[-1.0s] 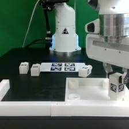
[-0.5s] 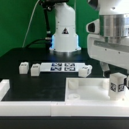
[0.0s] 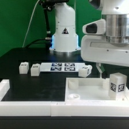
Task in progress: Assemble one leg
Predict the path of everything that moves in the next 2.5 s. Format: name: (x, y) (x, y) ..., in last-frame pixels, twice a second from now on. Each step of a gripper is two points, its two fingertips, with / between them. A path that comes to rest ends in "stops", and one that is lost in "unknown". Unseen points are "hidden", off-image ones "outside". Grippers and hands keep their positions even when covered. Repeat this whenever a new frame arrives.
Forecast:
white table leg with tags: (118, 88) (118, 88) (118, 88) (111, 87) (104, 87) (105, 86)
white square tabletop: (97, 92) (97, 92) (97, 92) (91, 90) (85, 89) (85, 90)
gripper: (107, 78)/outside (106, 80)/outside (109, 81)/(128, 80) (112, 80)/(124, 81) (102, 78)/(112, 81) (95, 77)/(111, 83)

